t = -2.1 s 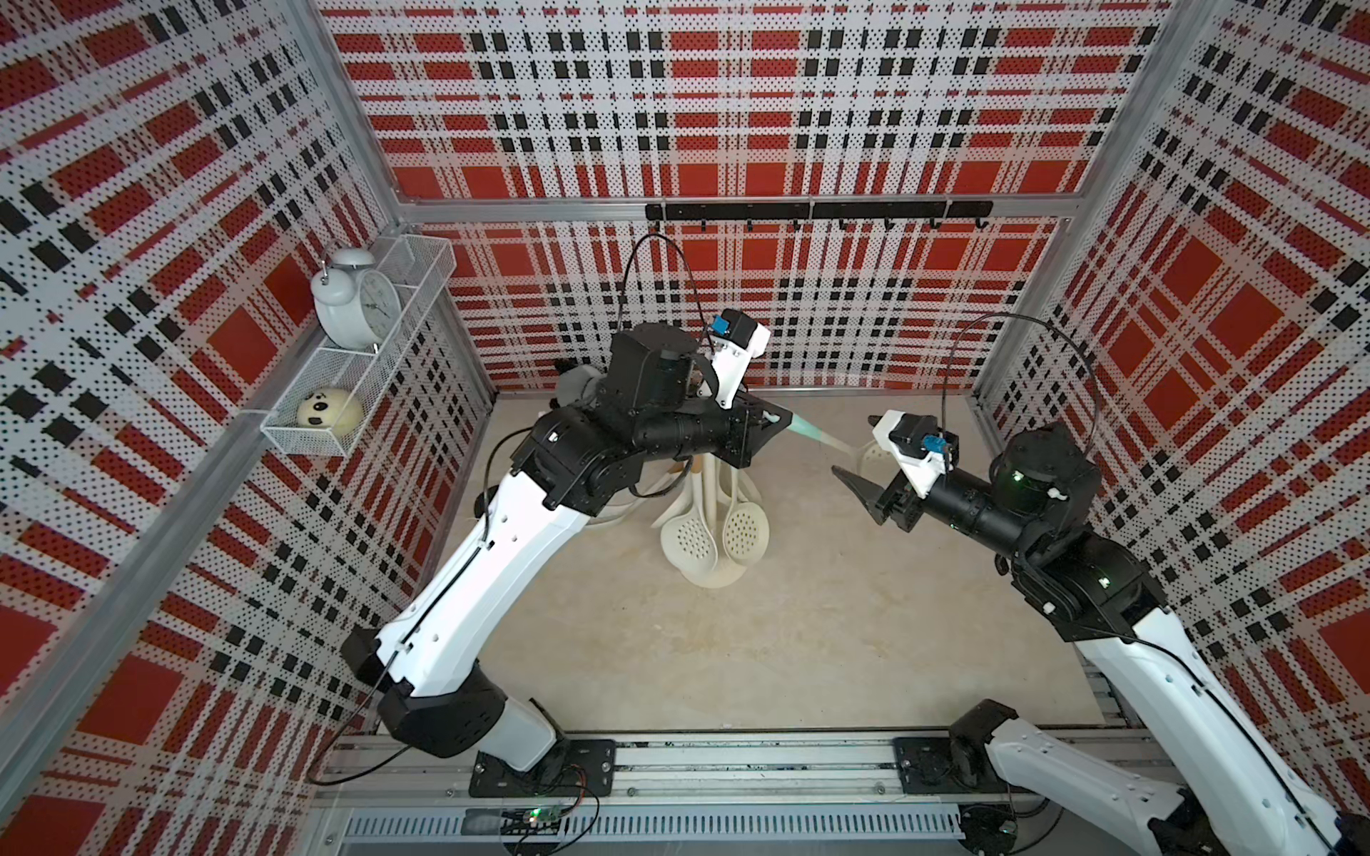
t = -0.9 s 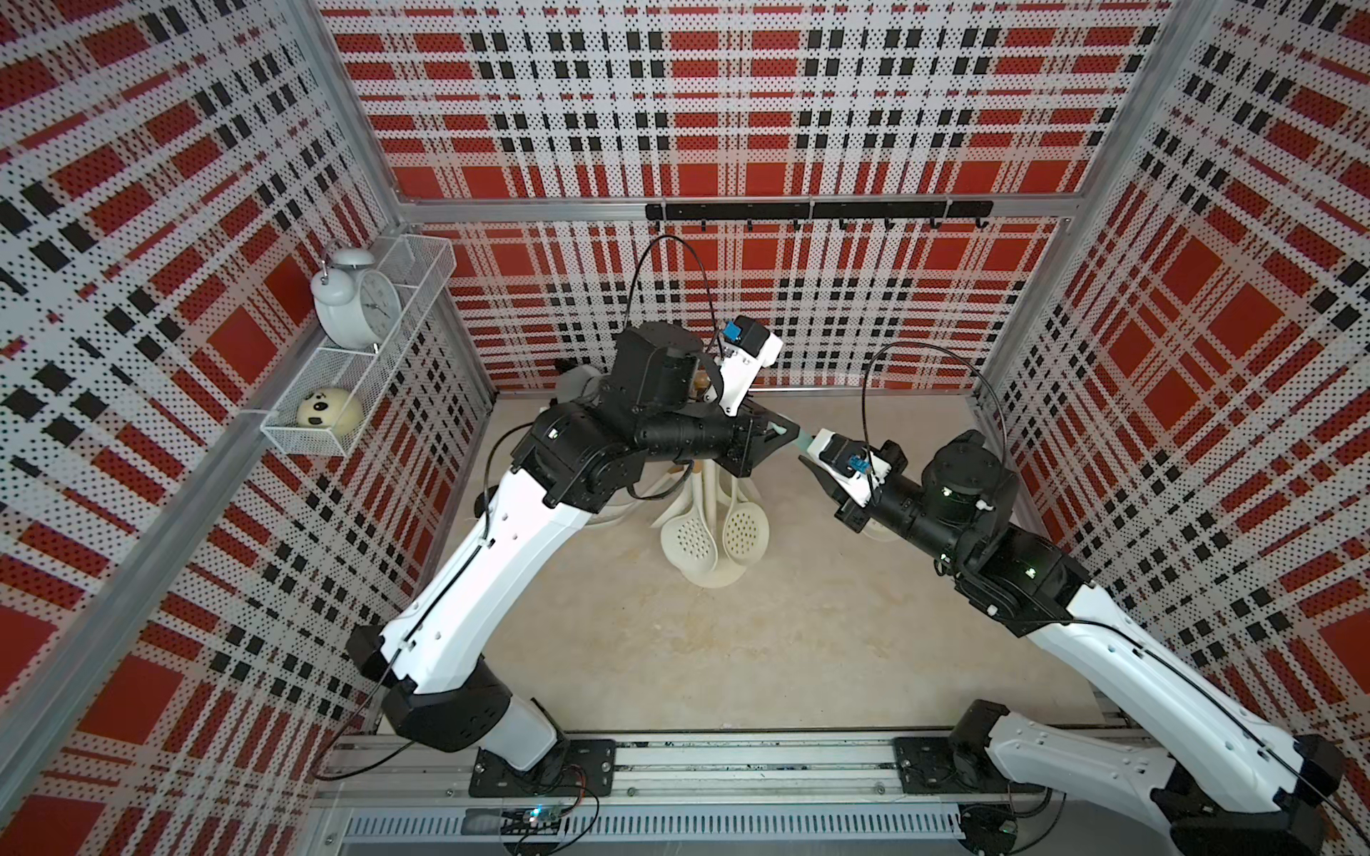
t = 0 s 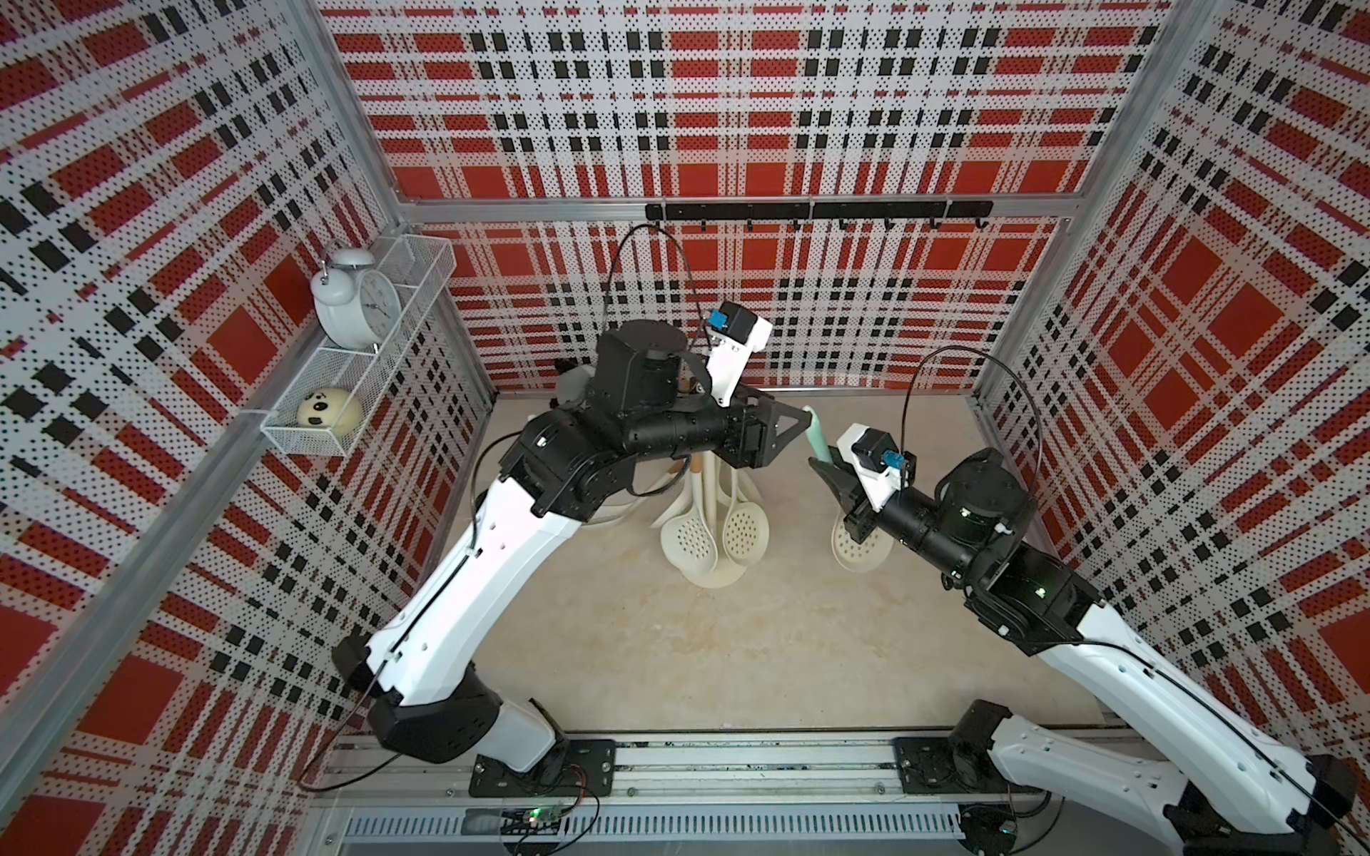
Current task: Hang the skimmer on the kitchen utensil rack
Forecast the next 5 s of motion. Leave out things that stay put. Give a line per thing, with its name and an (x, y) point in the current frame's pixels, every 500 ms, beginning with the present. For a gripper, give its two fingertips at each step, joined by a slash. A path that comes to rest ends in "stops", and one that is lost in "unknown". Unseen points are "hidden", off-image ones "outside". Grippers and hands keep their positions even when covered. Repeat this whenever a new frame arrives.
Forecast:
cream skimmer with mint handle: (846, 507) (807, 539) (783, 556) (774, 542) (769, 536) (766, 533) (756, 533) (745, 533) (717, 523) (721, 527) (730, 530)
robot's left gripper: (772, 401)/(807, 420) (606, 376)/(640, 384) (624, 397)/(655, 403) (639, 407)/(669, 414) (645, 409)/(674, 416) (645, 409)/(674, 416) (645, 411)/(674, 418) (655, 420)/(681, 440) (699, 418)/(725, 431) (707, 410)/(712, 412) (705, 408)/(711, 409)
robot's right gripper: (811, 459)/(820, 450) (776, 474)/(784, 469) (748, 498)/(757, 492) (735, 477)/(745, 470) (737, 480)/(747, 473) (733, 484)/(743, 478) (733, 485)/(743, 479) (717, 477)/(727, 470) (691, 464)/(701, 456) (687, 472)/(704, 456) (691, 454)/(719, 430)

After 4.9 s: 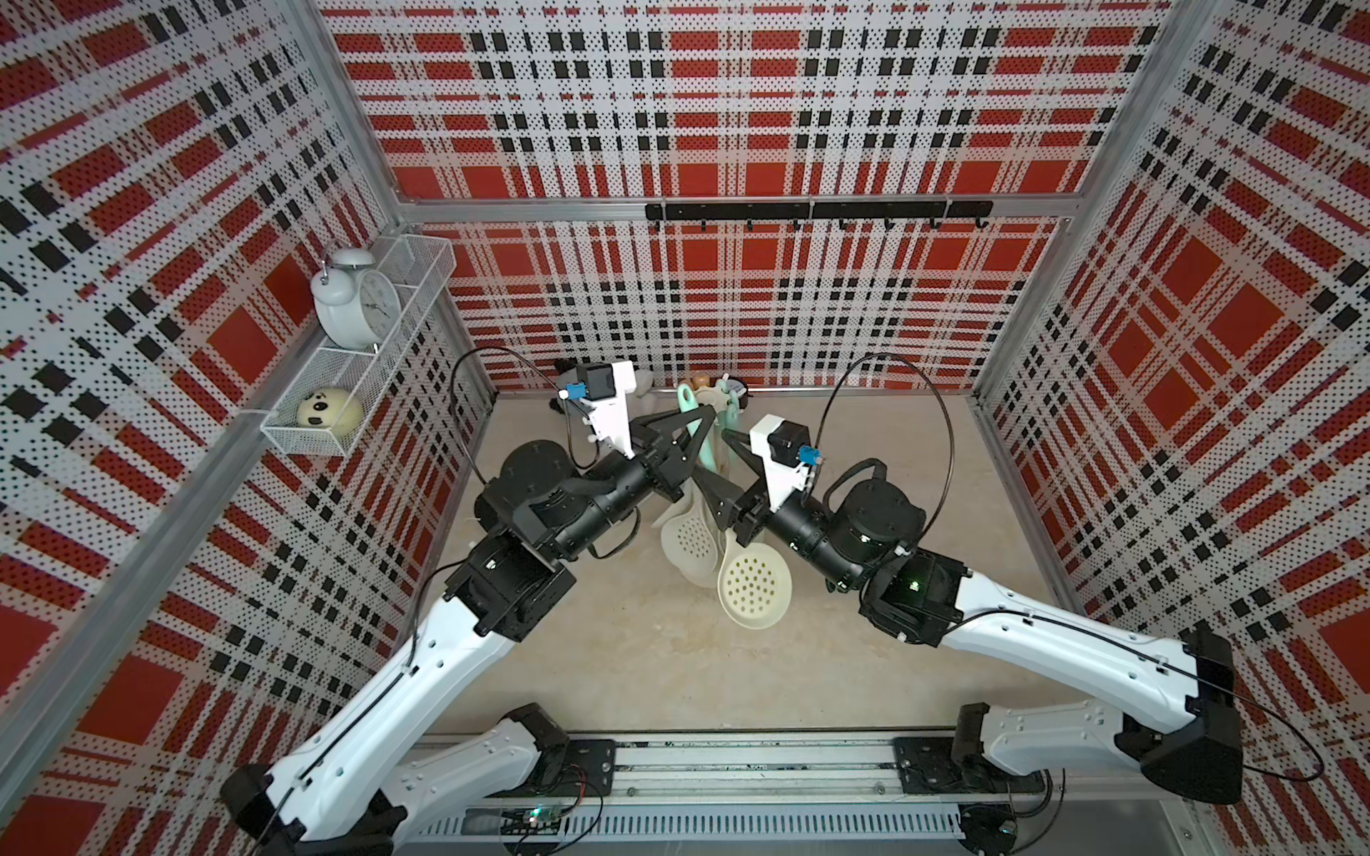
cream skimmer with mint handle: (730, 531) (730, 526) (751, 539) (771, 551) (780, 556) (773, 554) (757, 540) (724, 514) stops
robot's left gripper: (705, 409)/(711, 410) (705, 407)/(711, 408) (674, 395)/(701, 403) (613, 389)/(644, 393) (665, 415)/(696, 423) (661, 415)/(694, 422) (657, 414)/(690, 421) (630, 447)/(648, 450) (655, 461)/(665, 464) (630, 405)/(638, 407) (649, 387)/(654, 388)
robot's right gripper: (688, 466)/(722, 435) (685, 450)/(705, 433) (700, 449)/(710, 442) (740, 476)/(750, 470) (732, 471)/(742, 466) (729, 474)/(739, 469) (721, 466)/(731, 461) (723, 496)/(753, 476) (747, 483)/(774, 467) (740, 417)/(763, 408) (735, 420)/(751, 412)

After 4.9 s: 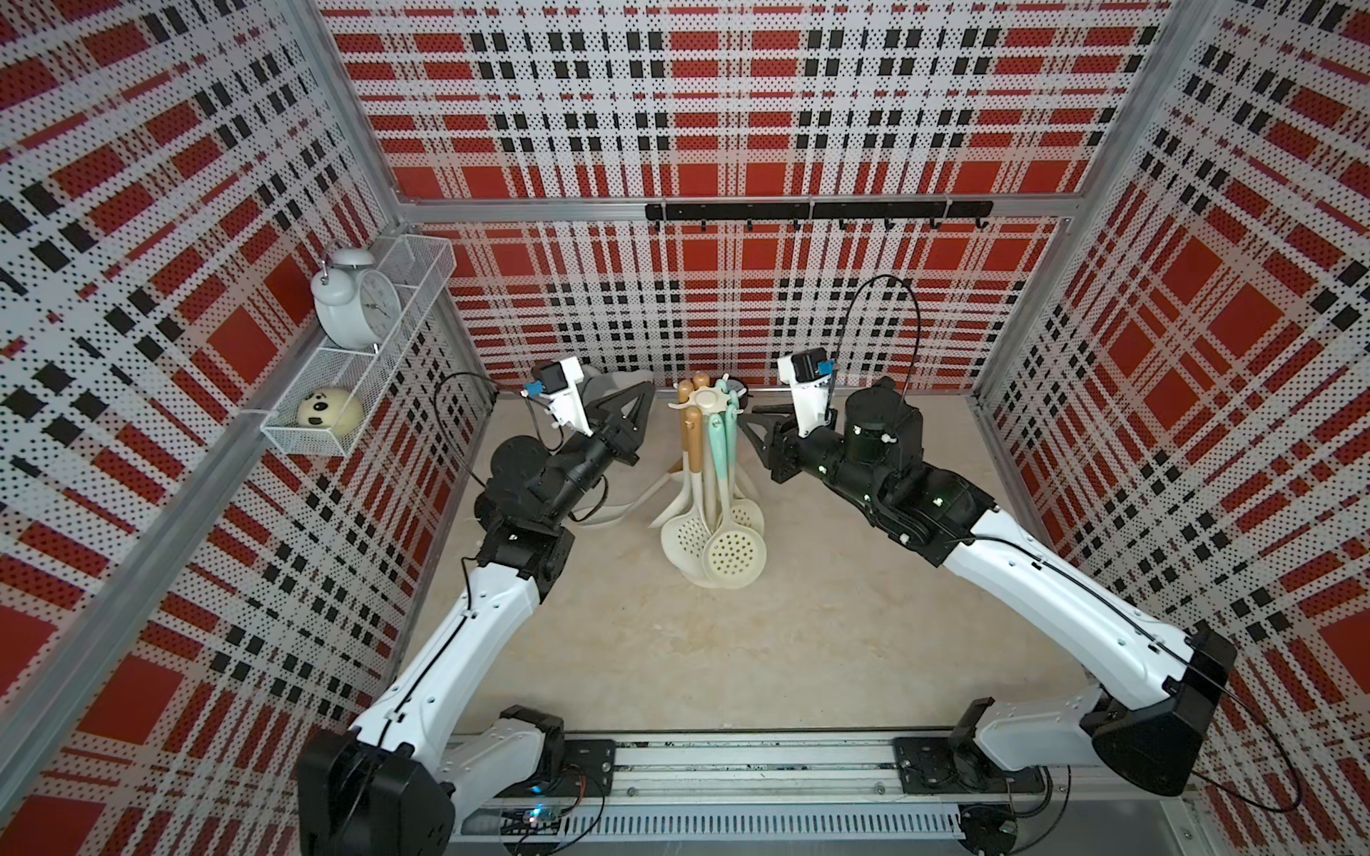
cream skimmer with mint handle: (728, 516) (730, 516) (737, 504) (745, 497) (753, 509) stops
cream skimmer with wooden handle: (629, 499) (629, 499) (629, 499) (629, 499) (629, 499) (629, 499) (629, 499) (629, 499) (612, 511) (619, 470) (633, 455)
robot's left gripper: (645, 385)/(650, 386) (672, 395)/(677, 397) (686, 408)/(691, 410) (662, 436)/(671, 440) (584, 479)/(599, 474) (626, 453)/(644, 451) (660, 473)/(683, 478) (659, 474)/(669, 477) (624, 468)/(632, 469) (611, 413)/(622, 414) (618, 442)/(627, 442)
robot's right gripper: (740, 418)/(755, 411) (743, 410)/(751, 406) (752, 390)/(756, 388) (740, 400)/(759, 385) (832, 412)/(863, 398) (830, 481)/(855, 480) (826, 490)/(850, 490) (825, 493)/(849, 493) (829, 492)/(853, 492) (841, 464)/(862, 461) (723, 525)/(744, 487)

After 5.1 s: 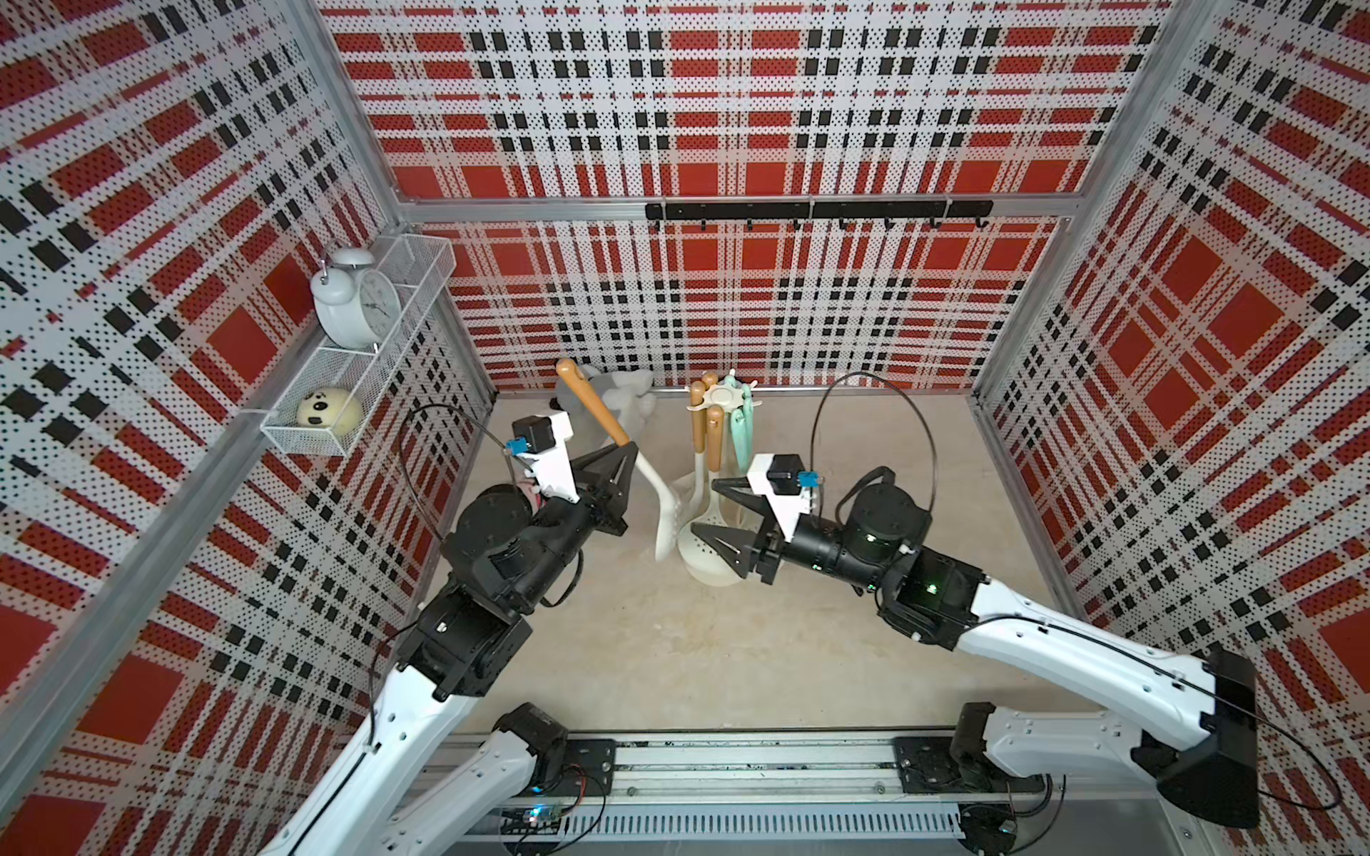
cream skimmer with wooden handle: (638, 460) (664, 477) (684, 491) (695, 506) (692, 512) (635, 531) (610, 545) stops
robot's left gripper: (627, 447)/(636, 448) (662, 466)/(670, 469) (617, 428)/(650, 462) (688, 405)/(711, 444) (711, 422)/(715, 433) (662, 420)/(672, 427) (659, 457)/(670, 462) (665, 449)/(676, 456) (674, 457)/(684, 464) (680, 462)/(689, 469) (666, 458)/(676, 466)
robot's right gripper: (694, 523)/(714, 483) (652, 485)/(660, 472) (676, 492)/(681, 483) (672, 502)/(672, 492) (669, 513)/(669, 501) (760, 490)/(783, 453) (811, 489)/(841, 468) (807, 498)/(835, 476) (807, 501)/(835, 479) stops

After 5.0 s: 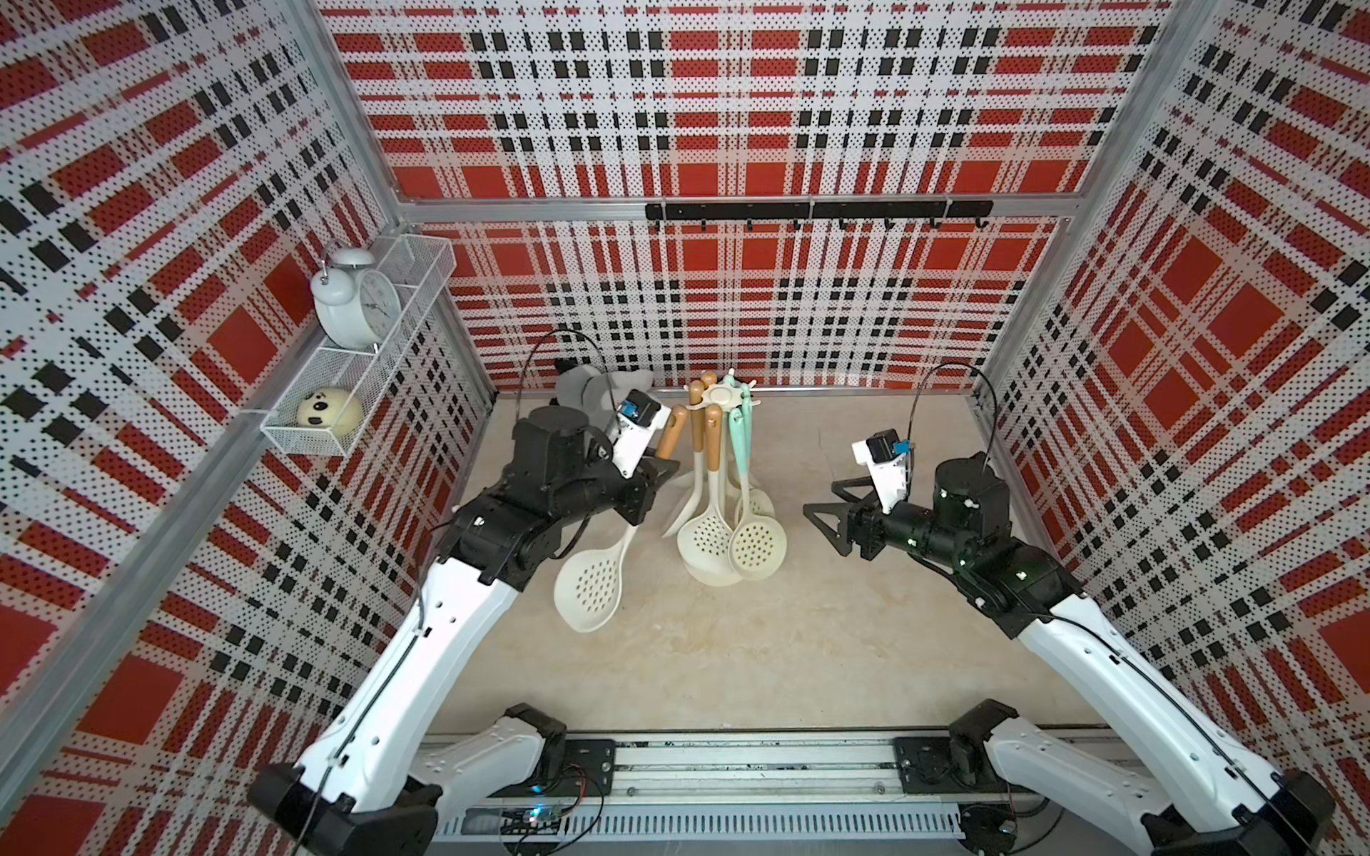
cream skimmer with wooden handle: (614, 541) (618, 530) (626, 527) (637, 521) (647, 512) (672, 494) stops
robot's left gripper: (667, 458)/(676, 466) (672, 452)/(681, 460) (678, 451)/(687, 459) (685, 448)/(694, 456) (684, 447)/(693, 455) (679, 446)/(694, 459) (679, 442)/(696, 456) (646, 419)/(648, 420) (692, 401)/(694, 401) (671, 393)/(673, 393) (690, 388)/(692, 388)
robot's right gripper: (806, 509)/(833, 488) (806, 509)/(833, 488) (806, 510)/(833, 490) (806, 511)/(834, 490) (806, 511)/(834, 490) (810, 510)/(838, 489) (811, 514)/(839, 493) (795, 438)/(821, 433) (784, 411)/(805, 410) stops

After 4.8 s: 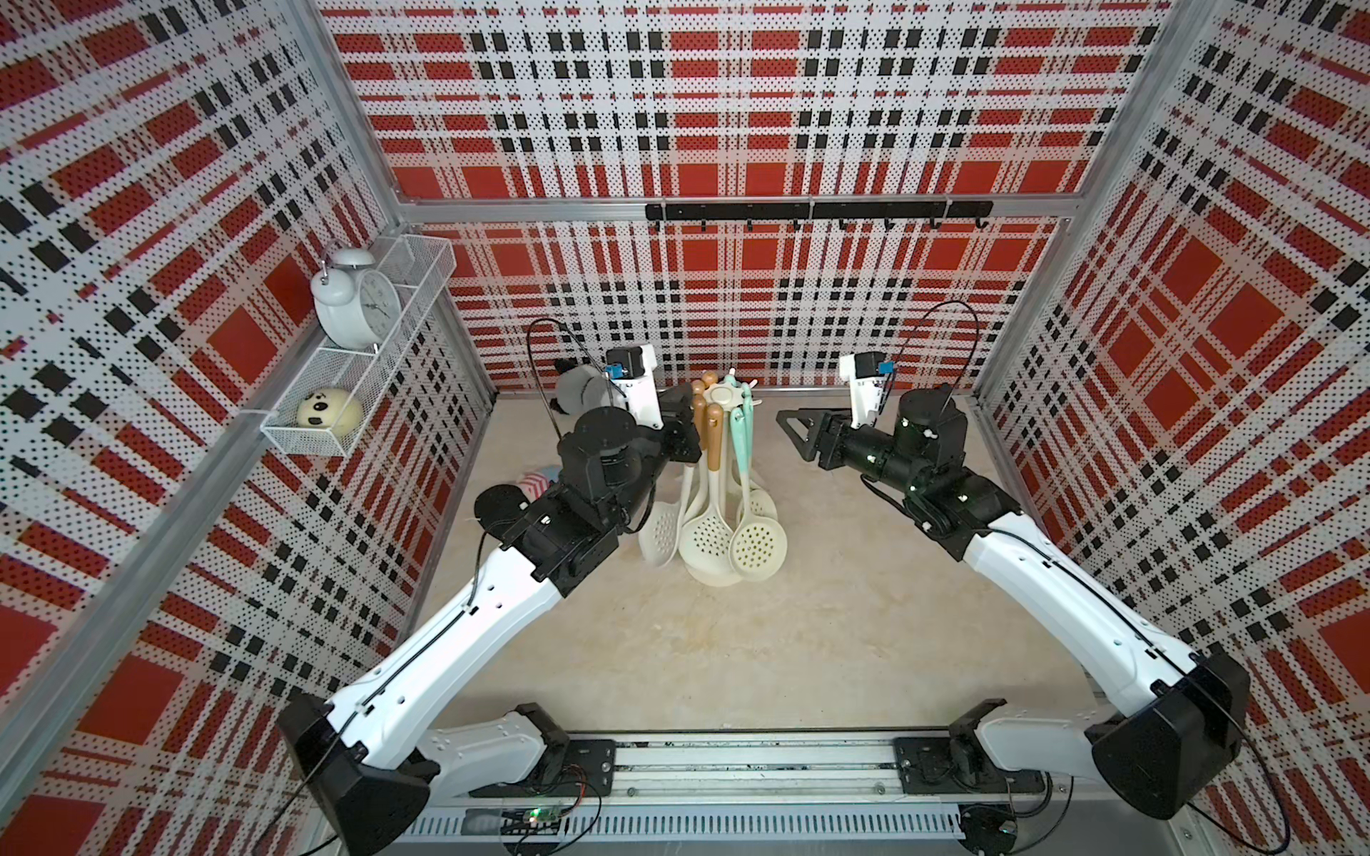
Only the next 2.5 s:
robot's left gripper: (690, 389)/(691, 389) (645, 392)/(667, 392) (539, 477)/(598, 462) (508, 525)/(567, 509) (531, 509)/(585, 504) (526, 502)/(581, 493)
robot's right gripper: (778, 416)/(797, 414) (791, 417)/(821, 415) (870, 472)/(929, 477) (893, 498)/(950, 500) stops

